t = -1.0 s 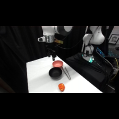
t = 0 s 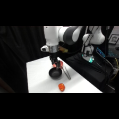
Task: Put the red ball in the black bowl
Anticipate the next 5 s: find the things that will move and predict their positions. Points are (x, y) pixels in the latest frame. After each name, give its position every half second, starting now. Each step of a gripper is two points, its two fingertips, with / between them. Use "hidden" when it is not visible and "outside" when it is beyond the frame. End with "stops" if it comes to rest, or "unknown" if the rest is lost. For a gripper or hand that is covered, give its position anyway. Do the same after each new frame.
red-orange studded ball: (62, 87) (62, 87) (62, 87) (62, 87) (62, 88) (61, 88) (60, 86) (61, 84) (59, 80) (54, 72) (54, 67)
black two-finger gripper: (57, 69)/(53, 64) (60, 76)/(54, 70) (63, 82)/(56, 76) (65, 88)/(59, 81) (65, 91)/(59, 84) (62, 89)/(59, 86) (60, 87)/(59, 85) (61, 85)/(60, 83) (59, 80)/(58, 79) (54, 72)/(53, 71) (53, 67)/(53, 66)

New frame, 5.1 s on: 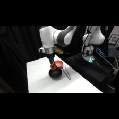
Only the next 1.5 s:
red-orange studded ball: (54, 67) (54, 67) (54, 70) (56, 74)
black two-finger gripper: (53, 67)/(53, 65) (53, 67)/(53, 65) (53, 69)/(53, 67) (54, 71)/(53, 67)

